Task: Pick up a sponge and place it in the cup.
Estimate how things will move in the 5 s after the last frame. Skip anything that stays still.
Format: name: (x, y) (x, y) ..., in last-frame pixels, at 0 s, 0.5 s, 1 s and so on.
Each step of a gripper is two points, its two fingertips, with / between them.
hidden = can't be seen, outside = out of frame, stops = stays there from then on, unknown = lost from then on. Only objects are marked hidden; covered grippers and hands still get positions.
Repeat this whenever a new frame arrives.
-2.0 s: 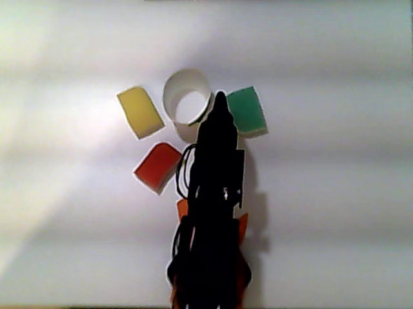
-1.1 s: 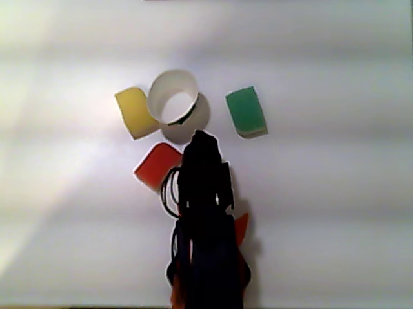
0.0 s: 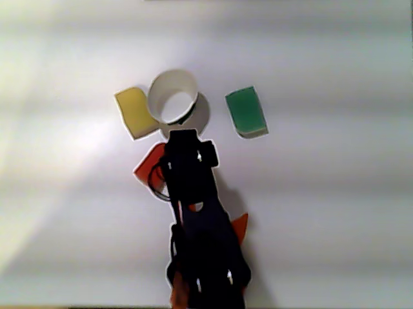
red sponge: (159, 168) (159, 168) (159, 168) (159, 168) (159, 168) (159, 168) (159, 168) (159, 168) (159, 168) hidden (155, 152)
black robot gripper: (187, 157)/(191, 156) (168, 157)/(174, 155) (159, 149)/(162, 142) (157, 154)/(153, 135) (155, 158)/(143, 129) (158, 165)/(141, 127) (163, 174)/(145, 133) (166, 178)/(148, 137) (166, 178)/(148, 140) (163, 171)/(146, 140) (159, 162)/(141, 134)

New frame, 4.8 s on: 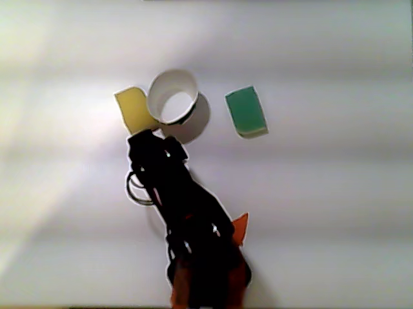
red sponge: (156, 153) (154, 151) (153, 146) (153, 155) (152, 151) (156, 124) (171, 87) (175, 79) (175, 79) (173, 89) (172, 97)
black robot gripper: (161, 167)/(145, 138) (155, 154)/(135, 127) (154, 154)/(141, 133) (153, 164)/(144, 148) (150, 159)/(143, 145) (153, 132)/(146, 118) (166, 94)/(161, 80) (170, 87)/(165, 73) (169, 86)/(164, 72) (169, 88)/(162, 68) (169, 87)/(161, 63)

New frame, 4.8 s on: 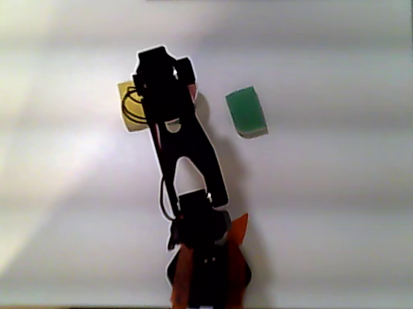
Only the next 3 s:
black robot gripper: (169, 90)/(161, 64) (168, 82)/(161, 61) (167, 74)/(162, 59) (181, 55)/(180, 49) (205, 44)/(208, 44) (209, 72)/(213, 72) (213, 90)/(217, 90)

